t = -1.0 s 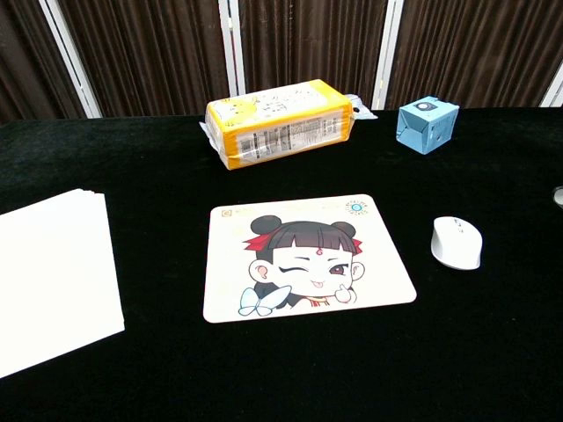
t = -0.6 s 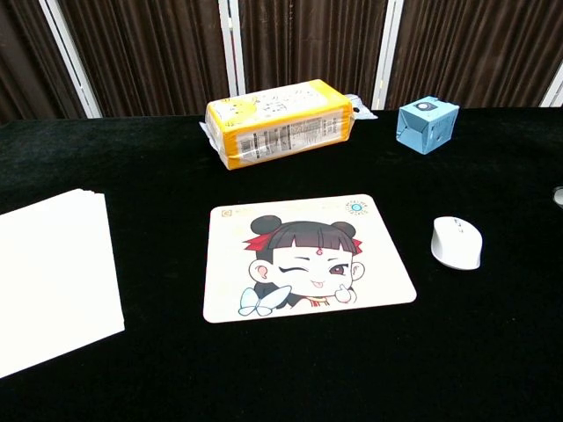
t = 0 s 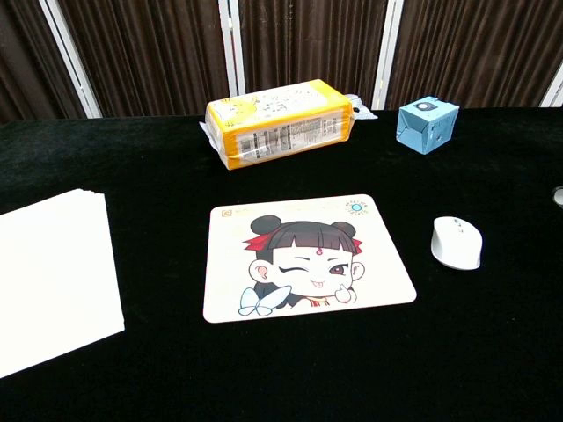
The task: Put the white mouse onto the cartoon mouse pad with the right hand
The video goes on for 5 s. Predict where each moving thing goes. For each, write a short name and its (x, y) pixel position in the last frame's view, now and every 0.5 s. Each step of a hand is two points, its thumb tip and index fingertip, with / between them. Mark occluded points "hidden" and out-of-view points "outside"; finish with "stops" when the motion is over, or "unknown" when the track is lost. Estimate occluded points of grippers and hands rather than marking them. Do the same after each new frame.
white computer mouse: (457, 243) (457, 243) (457, 243) (457, 243) (455, 238) (455, 236) (455, 236) (455, 236) (453, 232) (416, 222) (351, 218)
right robot hand: outside outside (554, 178)/(495, 102) (493, 227)/(424, 174) (464, 244)/(400, 212) (474, 236)/(411, 208) (490, 236)/(423, 208) (487, 246)/(430, 222) (478, 246)/(432, 223) (441, 236)/(395, 212) (376, 232)/(330, 209)

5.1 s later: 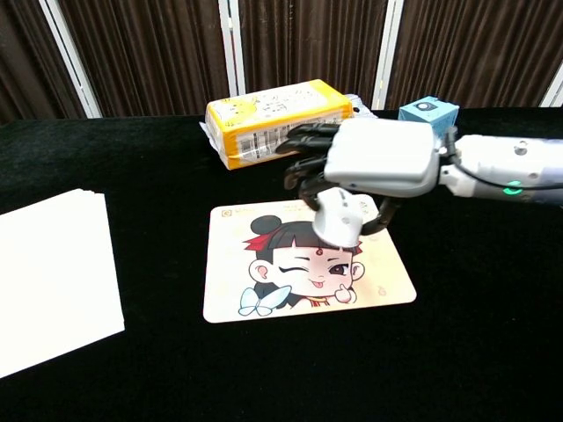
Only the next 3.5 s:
white computer mouse: (338, 217) (304, 226) (304, 239) (309, 243) stops
right robot hand: (362, 231)/(317, 208) (328, 236)/(282, 219) (330, 244)/(284, 233) (334, 248)/(283, 241) (336, 241)/(262, 236) (347, 211)/(252, 194) (417, 180)/(348, 110) outside

